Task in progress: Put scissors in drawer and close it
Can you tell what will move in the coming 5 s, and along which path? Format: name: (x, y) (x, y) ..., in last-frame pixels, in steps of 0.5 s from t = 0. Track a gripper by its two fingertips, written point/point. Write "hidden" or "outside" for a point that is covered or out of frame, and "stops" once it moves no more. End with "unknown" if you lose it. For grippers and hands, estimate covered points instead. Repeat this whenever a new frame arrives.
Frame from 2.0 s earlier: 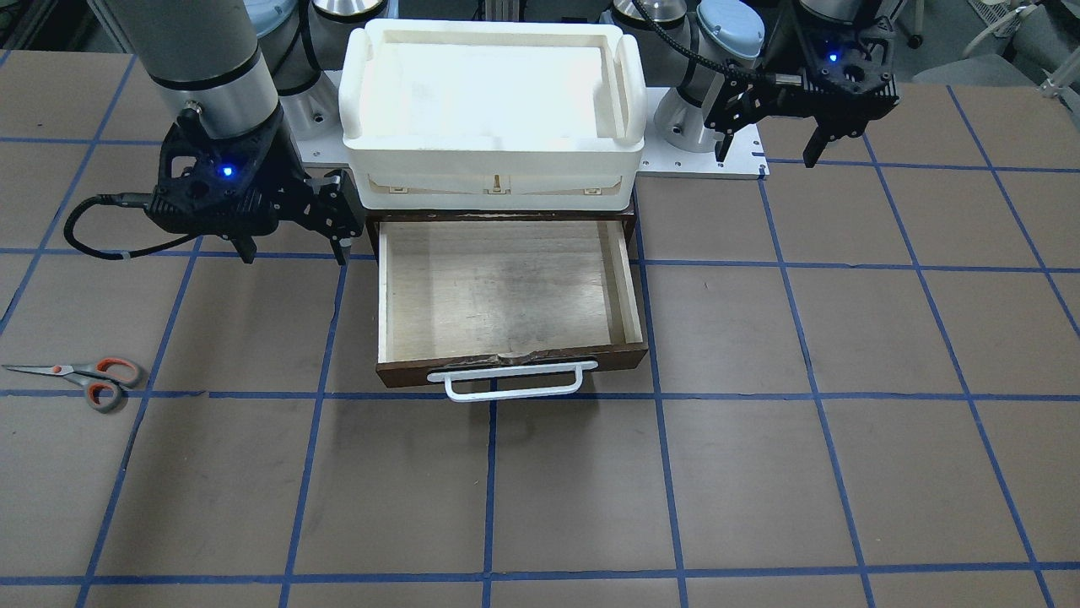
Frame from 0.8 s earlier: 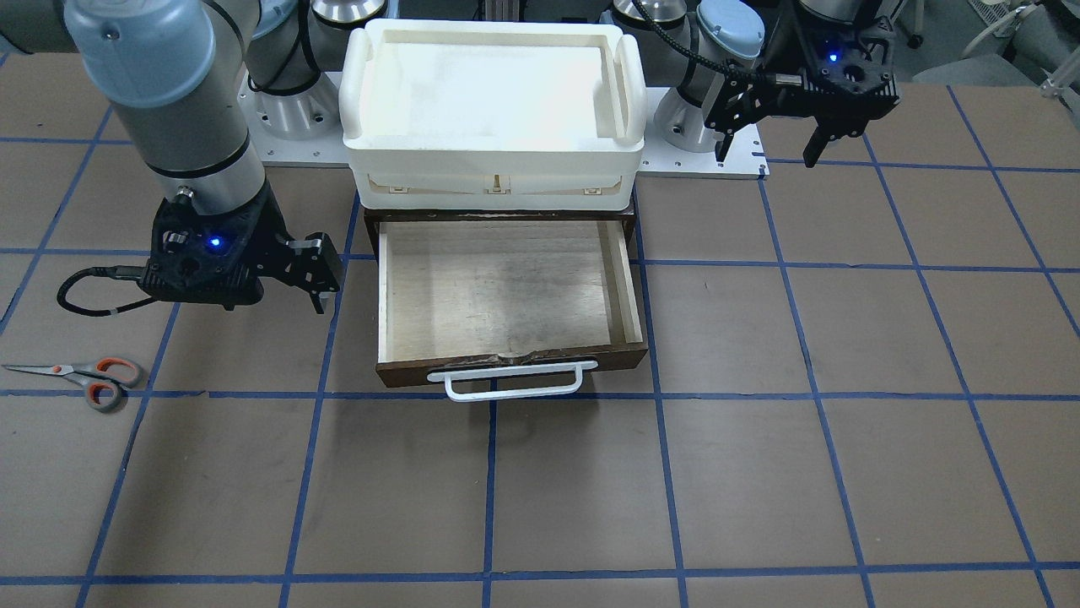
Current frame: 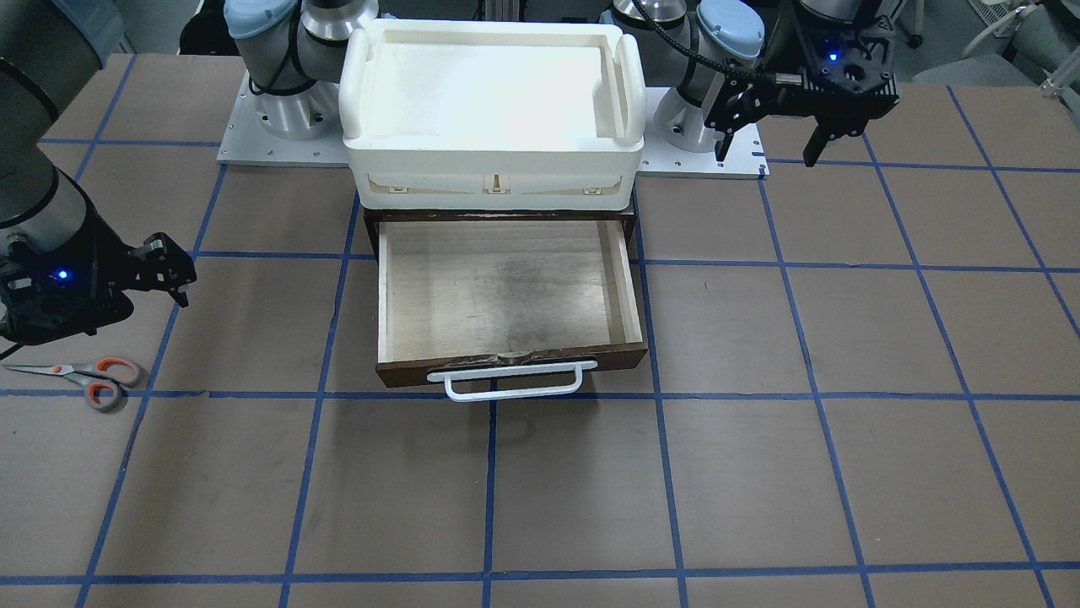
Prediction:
robot's right gripper: (183, 302)/(98, 327) (119, 303)/(57, 359) (45, 310)/(0, 372) (48, 335)/(10, 392) (77, 338)/(42, 394) (93, 342)/(61, 398) (88, 347)/(57, 403) (89, 350)/(60, 406) (90, 355)/(63, 409) (86, 367)/(70, 397) (69, 372)/(58, 391)

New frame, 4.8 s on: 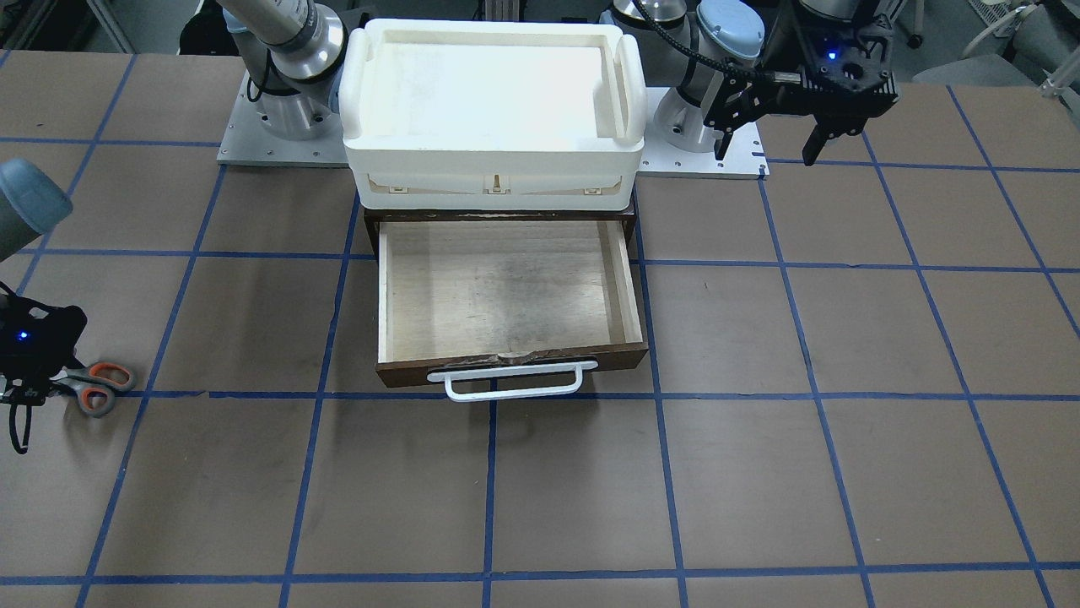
orange-handled scissors: (76, 383) (96, 392) (116, 401) (163, 397) (320, 339) (430, 309) (495, 305) (505, 303) stops
robot's right gripper: (79, 370)/(67, 392) (45, 375)/(31, 395) (53, 397)/(35, 420) (160, 375)/(142, 400) (312, 317)/(295, 339) (447, 286)/(435, 305) (498, 291)/(493, 310) (497, 292)/(494, 312) (496, 290)/(494, 310) (496, 283)/(494, 304) (500, 270)/(494, 316)

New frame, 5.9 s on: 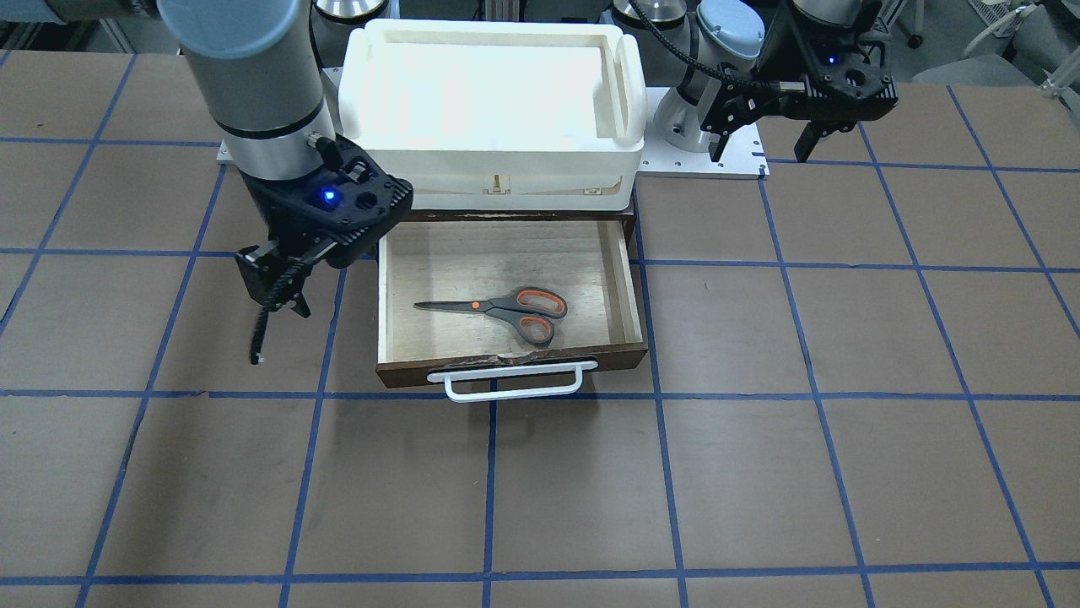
orange-handled scissors: (503, 311) (503, 311) (503, 311) (503, 311) (503, 311) (503, 311) (503, 311) (503, 311) (502, 291) (502, 264) (501, 241)
wooden drawer with white handle: (508, 304) (508, 304) (508, 304) (508, 304) (508, 304) (508, 304) (508, 304) (508, 304) (506, 288) (504, 265) (502, 244)
robot's left gripper: (798, 152)/(718, 153) (800, 190)/(719, 192) (760, 263)/(677, 263) (659, 339)/(578, 346) (592, 396)/(516, 404) (575, 410)/(504, 416) (566, 421)/(497, 423) (552, 420)/(484, 425) (555, 399)/(488, 404) (543, 356)/(477, 362) (545, 303)/(480, 310)
robot's right gripper: (369, 254)/(309, 309) (309, 266)/(214, 287) (263, 250)/(167, 248) (267, 239)/(174, 231) (256, 237)/(160, 231) stops

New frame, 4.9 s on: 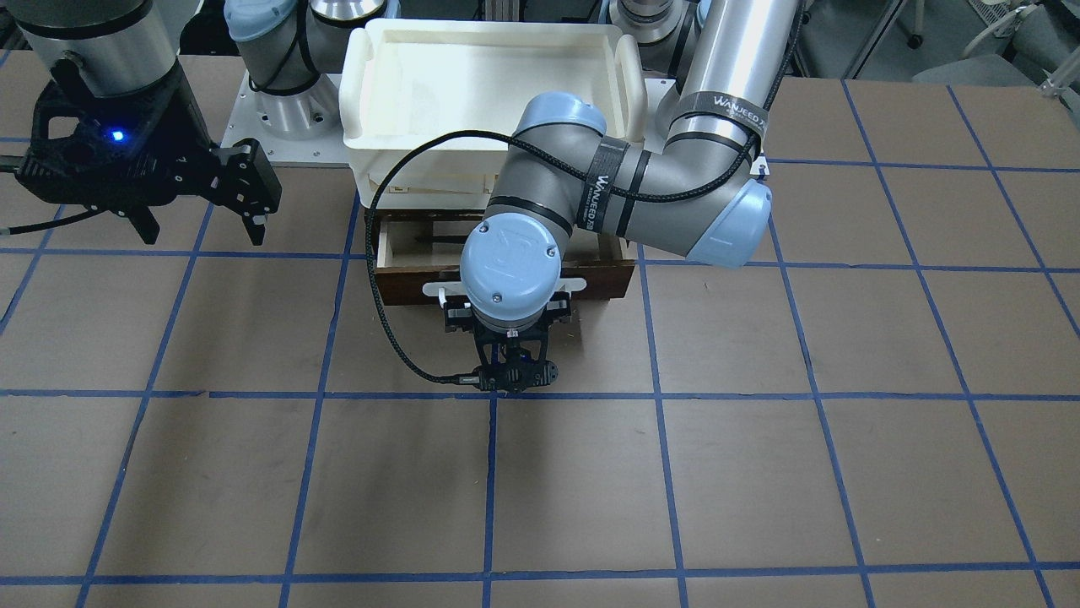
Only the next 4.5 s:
wooden drawer with white handle: (503, 247) (501, 232) (499, 221) stops
robot's left gripper: (543, 313)/(477, 320) (553, 276)/(491, 283) (543, 259)/(482, 265) (534, 293)/(470, 296) (549, 334)/(478, 326) (594, 278)/(515, 266) (672, 213)/(593, 206) (765, 191)/(682, 186) (774, 196)/(690, 190) (782, 207)/(696, 200)

